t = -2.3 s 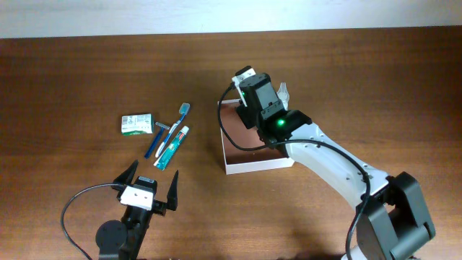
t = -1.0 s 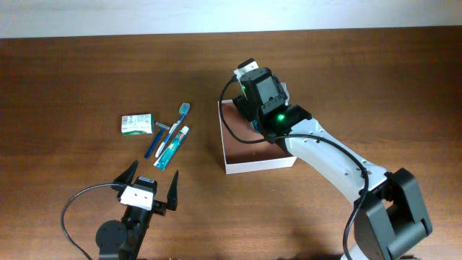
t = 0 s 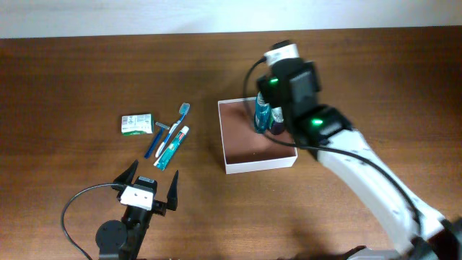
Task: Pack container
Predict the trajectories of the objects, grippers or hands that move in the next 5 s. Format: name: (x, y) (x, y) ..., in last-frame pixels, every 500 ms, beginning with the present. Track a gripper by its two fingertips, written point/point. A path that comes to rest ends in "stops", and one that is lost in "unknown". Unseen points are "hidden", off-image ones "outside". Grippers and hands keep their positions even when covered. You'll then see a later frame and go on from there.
teal toothpaste tube: (171, 148) (171, 148) (171, 148) (171, 148) (171, 148) (171, 148) (171, 148) (172, 149) (174, 150) (193, 123) (221, 124)
robot's left gripper: (138, 161)/(176, 171) (138, 161)/(176, 171) (138, 161)/(176, 171) (139, 151)/(177, 164) (155, 119)/(186, 125) (164, 140)/(184, 144) (166, 137)/(191, 147) (172, 142)/(187, 147) (177, 147)/(181, 148) (209, 103)/(212, 104) (249, 115)/(252, 116)
robot's right gripper: (271, 73)/(304, 64) (387, 77)/(430, 90) (392, 79)/(434, 94) stops

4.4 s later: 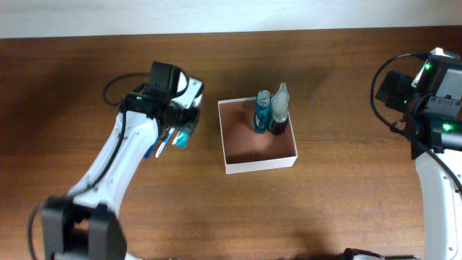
teal toothpaste tube: (188, 123) (215, 124) (243, 125) (235, 137) stops
blue and white toothbrush: (173, 130) hidden hidden (173, 130) (173, 130) (173, 130) (173, 130) (174, 131) (175, 131) (183, 119) (201, 113)
robot's left gripper: (192, 114)/(195, 115) (249, 112)/(251, 114) (247, 118)/(250, 119) (205, 109)/(235, 115) (158, 109)/(187, 117) (171, 123)/(189, 128) (176, 123)/(189, 128) (173, 124)/(185, 128) (175, 126)/(181, 128) (178, 117)/(180, 117) (221, 111)/(223, 112)

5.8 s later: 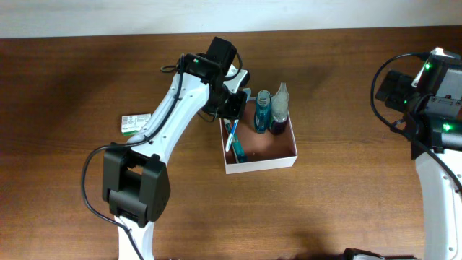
blue and white toothbrush: (238, 120) (241, 126) (245, 134) stops
blue disposable razor: hidden hidden hidden hidden (157, 141) (157, 141) (157, 141) (158, 141) (161, 142) (174, 134) (219, 113)
robot's left gripper: (240, 115)/(242, 115) (243, 117)/(245, 117) (234, 117)/(251, 122) (182, 121)/(199, 124) (155, 128)/(171, 129) (133, 130)/(171, 136) (135, 148)/(165, 149) (151, 139)/(175, 145) (160, 142)/(164, 143) (168, 133)/(170, 133) (231, 109)/(233, 110)

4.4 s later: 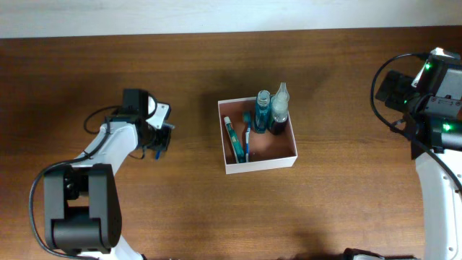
blue disposable razor: (163, 141) (215, 108) (236, 130) (254, 145) (258, 138) stops
robot's left gripper: (163, 141)/(163, 141) (215, 107)/(216, 107) (252, 120)/(254, 120) (229, 117)/(256, 113) (159, 119)/(184, 100) (157, 107)/(160, 105) (151, 91)/(151, 91) (152, 99)/(152, 99) (149, 107)/(149, 107) (148, 114)/(148, 114) (147, 131)/(147, 131)

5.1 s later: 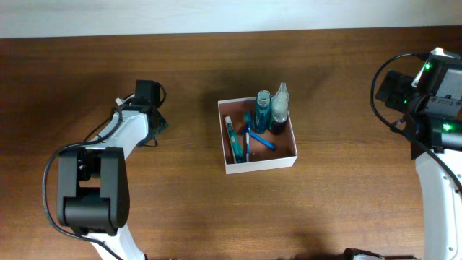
green and white soap box: hidden (134, 130) (134, 130) (135, 130) (138, 128) (140, 128) (141, 122) (162, 98) (225, 96) (241, 112) (241, 137)
robot's left gripper: (147, 131)/(147, 131) (126, 109)/(144, 102) (111, 130)/(137, 123) (126, 127)/(149, 123) (129, 130)/(152, 125) (132, 132)/(150, 126) (133, 132)/(148, 127) (152, 92)/(168, 88) (226, 95)/(242, 95) (239, 110)/(255, 111) (232, 121)/(257, 122)

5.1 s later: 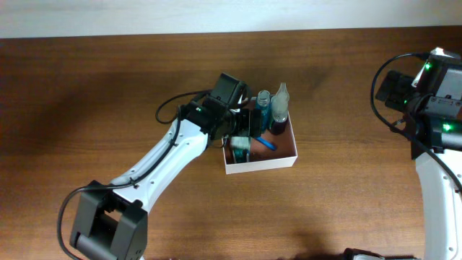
green and white soap box: (240, 142) (261, 151) stops
robot's left gripper: (228, 121)/(261, 122) (142, 96)/(176, 84) (92, 111)/(126, 92) stops
robot's right gripper: (391, 79)/(433, 94) (391, 79)/(433, 94) (391, 79)/(433, 94) (391, 79)/(433, 94) (388, 92)/(430, 106) (365, 123)/(408, 131) (353, 140)/(394, 144) (327, 154)/(366, 153) (323, 159)/(361, 157) stops

